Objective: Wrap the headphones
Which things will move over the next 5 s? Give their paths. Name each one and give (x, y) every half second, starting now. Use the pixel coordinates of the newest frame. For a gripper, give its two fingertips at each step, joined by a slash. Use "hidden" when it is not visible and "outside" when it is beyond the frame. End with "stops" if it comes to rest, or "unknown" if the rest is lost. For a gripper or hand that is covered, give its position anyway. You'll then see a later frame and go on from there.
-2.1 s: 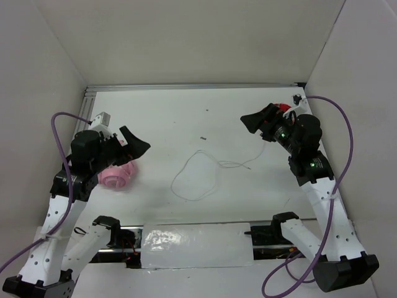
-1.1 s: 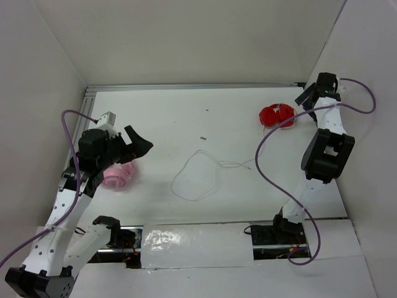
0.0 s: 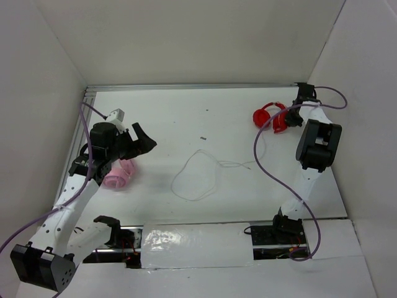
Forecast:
red headphones: (271, 117) (255, 105) (208, 133) (195, 155) (193, 153) (188, 155) (190, 157) (188, 153) (180, 140) (181, 144) (188, 149)
white headphone cable: (212, 168) (212, 168) (204, 174) (204, 179) (203, 179) (201, 180) (201, 180) (201, 179) (202, 177) (201, 178) (200, 180)
robot's left gripper: (138, 148)/(156, 143) (142, 149)/(159, 145) (172, 156)/(181, 166) (187, 156)/(189, 160) (180, 146)/(186, 147) (179, 145)/(184, 146) (181, 146)/(185, 149) (177, 140)/(182, 141) (166, 138)/(172, 136) (168, 140)/(174, 137) (181, 138)/(186, 139)
robot's right gripper: (288, 125)/(288, 125) (274, 102)/(274, 102) (226, 116)/(226, 116) (209, 139)/(209, 139) (208, 140)/(208, 140) (198, 144)/(211, 136) (209, 147)/(225, 136) (204, 162)/(219, 147) (192, 176)/(209, 161) (185, 167)/(195, 155) (196, 164)/(196, 164)

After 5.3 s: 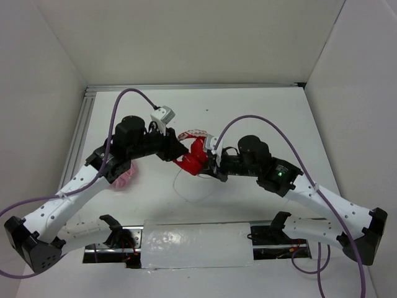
red headphones: (192, 153) (191, 153) (188, 153) (188, 120) (191, 105) (182, 90) (178, 93) (187, 133) (202, 152) (210, 146) (204, 137)
white headphone cable: (199, 182) (199, 183) (200, 183) (195, 174) (194, 171) (196, 168) (198, 169) (205, 170) (223, 158) (224, 153) (222, 157)
robot's left gripper: (185, 147)/(189, 150) (183, 145)/(187, 148) (177, 146)/(182, 147) (175, 113)/(181, 114) (178, 98)/(183, 99) (169, 84)/(175, 86) (157, 85)/(162, 87) (175, 127)/(178, 130) (189, 150)/(191, 155) (200, 152)/(203, 156) (191, 140)/(197, 141)
robot's right gripper: (199, 168)/(199, 168) (198, 167)/(205, 155) (205, 162)/(219, 146) (209, 184)/(224, 168) (197, 175)/(210, 157) (185, 164)/(199, 149) (179, 145)/(192, 136) (203, 127)/(203, 127) (229, 108)/(229, 108) (224, 117)/(224, 117) (224, 127)/(224, 127)

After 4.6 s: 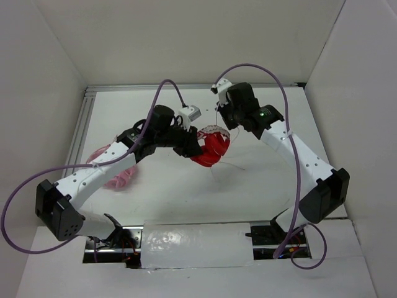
red headphones: (211, 145) (202, 135) (190, 133) (184, 134) (195, 144) (213, 155) (213, 142) (201, 127) (194, 120) (202, 124) (203, 119)
white headphone cable: (223, 152) (222, 158) (218, 163) (218, 165) (229, 156) (232, 144) (229, 141) (221, 150) (218, 147) (223, 150) (219, 152)
robot's left gripper: (199, 150)/(203, 153) (190, 140)/(196, 141) (169, 136)/(175, 135) (170, 129)/(176, 128) (181, 144)/(182, 150) (213, 165)/(215, 171) (200, 142)/(206, 145) (188, 128)/(195, 128) (178, 117)/(183, 116) (183, 124)/(188, 123) (184, 127)/(187, 127)
robot's right gripper: (225, 119)/(225, 119) (223, 128)/(223, 128) (201, 150)/(201, 150) (226, 140)/(226, 140) (250, 121)/(250, 121) (241, 97)/(241, 97) (233, 114)/(233, 114) (219, 136)/(219, 136) (208, 135)/(208, 135) (207, 118)/(207, 118) (192, 138)/(192, 138)

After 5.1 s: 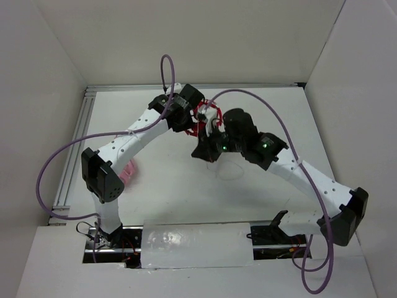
red headphones: (203, 119) (199, 113) (198, 107) (195, 115) (185, 115) (187, 116) (199, 139) (211, 154) (209, 140) (194, 130) (187, 127)
white headphone cable: (218, 152) (205, 146) (197, 138) (197, 142) (200, 144) (210, 137) (221, 132) (224, 132) (221, 134) (208, 140) (199, 142)
robot's left gripper: (182, 127)/(186, 126) (184, 123)/(187, 122) (186, 109)/(190, 108) (191, 111)/(194, 111) (170, 112)/(174, 112) (165, 105)/(169, 105) (190, 133)/(193, 135) (191, 151)/(195, 152) (188, 140)/(191, 140) (176, 135)/(179, 134) (170, 135)/(173, 134)
robot's right gripper: (191, 155)/(192, 154) (193, 174)/(194, 173) (194, 171)/(196, 167) (187, 161)/(188, 161) (212, 140)/(212, 140) (235, 129)/(235, 129) (233, 114)/(233, 114) (240, 101)/(240, 101) (224, 117)/(224, 117) (190, 134)/(190, 134) (181, 146)/(181, 146)

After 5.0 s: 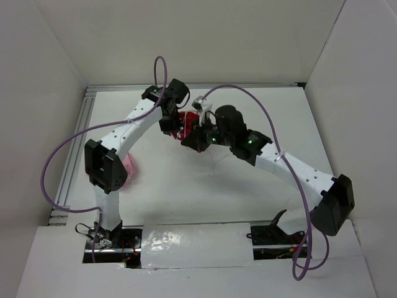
red headphones: (187, 127) (185, 121) (184, 108) (185, 103) (179, 111) (178, 140) (189, 164) (194, 163) (194, 147) (192, 131) (190, 125)
white headphone cable: (200, 142) (187, 138) (173, 128) (176, 130) (176, 129) (187, 139) (202, 141) (204, 143) (196, 146) (189, 145) (184, 135)
robot's left gripper: (171, 134)/(174, 134) (168, 132)/(172, 131) (168, 119)/(171, 117) (170, 111)/(173, 110) (172, 108)/(175, 107) (172, 134)/(174, 135) (176, 156)/(179, 157) (176, 169)/(179, 169) (176, 148)/(179, 148) (177, 141)/(180, 140) (175, 135)/(178, 134)
robot's right gripper: (181, 143)/(181, 143) (172, 163)/(173, 161) (174, 178)/(181, 168) (170, 176)/(182, 163) (173, 165)/(175, 164) (202, 135)/(202, 135) (227, 107)/(227, 107) (219, 108)/(219, 108) (196, 135)/(196, 135) (174, 159)/(174, 159) (175, 163)/(175, 163)

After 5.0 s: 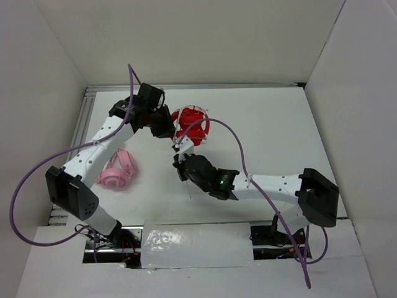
red headphones: (190, 125) (190, 128) (197, 142) (202, 158) (205, 165) (206, 161) (188, 146) (161, 130) (145, 126) (142, 132) (138, 138)
white headphone cable: (184, 135) (184, 136) (193, 140) (198, 150) (202, 157) (201, 155) (182, 145) (156, 131) (141, 127) (138, 133) (136, 138)
robot's left gripper: (175, 135)/(178, 134) (179, 133)/(182, 132) (189, 138)/(192, 138) (190, 155)/(193, 156) (188, 159)/(191, 160) (189, 160)/(192, 161) (171, 153)/(174, 152) (145, 139)/(148, 138) (128, 134)/(131, 133) (124, 141)/(127, 140) (117, 146)/(124, 143)
robot's right gripper: (175, 163)/(175, 163) (182, 157)/(182, 156) (195, 152)/(195, 152) (210, 134)/(211, 133) (215, 141)/(216, 140) (206, 141)/(206, 141) (180, 132)/(180, 132) (150, 117)/(150, 117) (135, 115)/(135, 115) (132, 123)/(132, 123) (130, 134)/(131, 134)

